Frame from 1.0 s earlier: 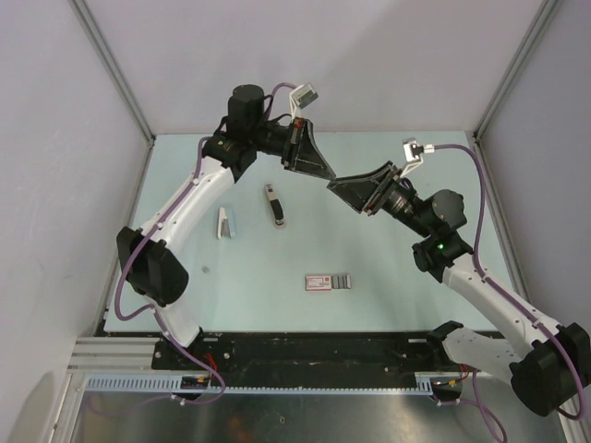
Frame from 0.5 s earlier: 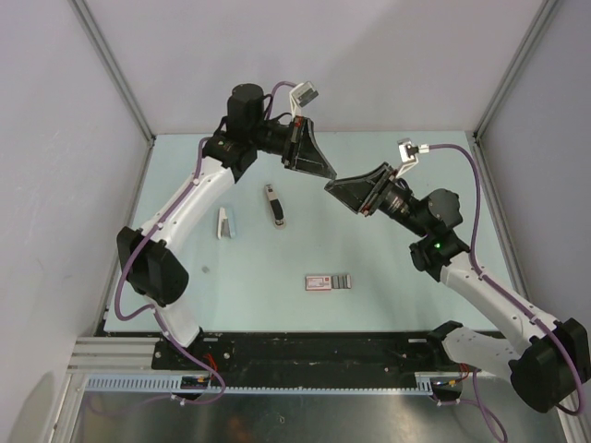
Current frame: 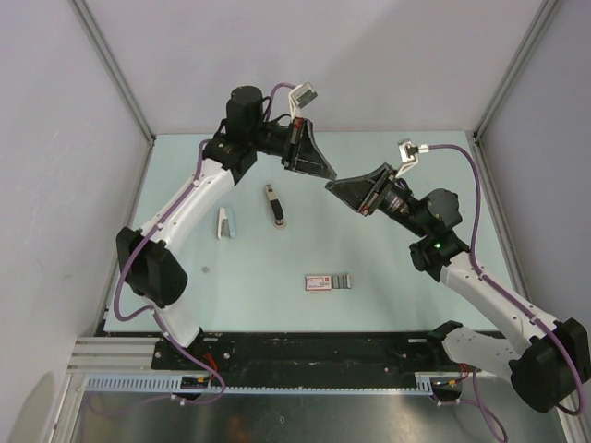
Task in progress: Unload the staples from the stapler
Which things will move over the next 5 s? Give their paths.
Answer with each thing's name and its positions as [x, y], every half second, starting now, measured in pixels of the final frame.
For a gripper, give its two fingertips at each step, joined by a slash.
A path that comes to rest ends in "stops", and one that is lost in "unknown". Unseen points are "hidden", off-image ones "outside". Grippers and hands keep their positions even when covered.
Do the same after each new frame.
small metal staple strip: [331, 180] [338, 192] hidden hidden hidden hidden hidden hidden hidden [343, 281] [343, 281]
robot's left gripper: [337, 176]/[337, 176] [330, 171]/[330, 169] [305, 188]/[322, 191] [279, 224]/[300, 237] [275, 225]/[296, 240] [276, 226]/[297, 242] [276, 226]/[297, 242] [276, 226]/[297, 243] [276, 226]/[297, 243] [277, 228]/[297, 245] [289, 254]/[298, 269]
robot's right gripper: [328, 183]/[328, 182] [333, 196]/[334, 195] [341, 243]/[344, 243] [345, 282]/[349, 282] [344, 286]/[348, 286] [341, 284]/[344, 283] [340, 283]/[344, 283] [341, 284]/[345, 284] [338, 285]/[348, 284] [341, 258]/[348, 258] [366, 276]/[369, 277]

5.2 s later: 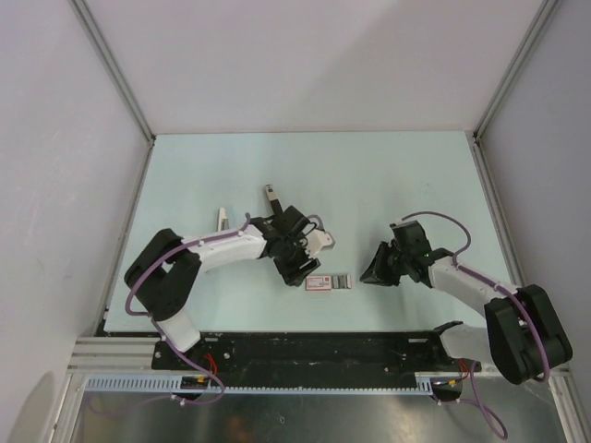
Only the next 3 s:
robot's left gripper: [292, 267]/[300, 283] [296, 267]/[303, 284] [297, 266]/[305, 284] [298, 266]/[305, 284] [298, 266]/[305, 284] [295, 260]/[305, 285] [282, 228]/[298, 253]
robot's right gripper: [361, 279]/[363, 280] [352, 278]/[354, 279] [350, 279]/[352, 280] [341, 282]/[342, 283] [333, 283]/[334, 284] [334, 283]/[336, 285] [346, 255]/[368, 264]

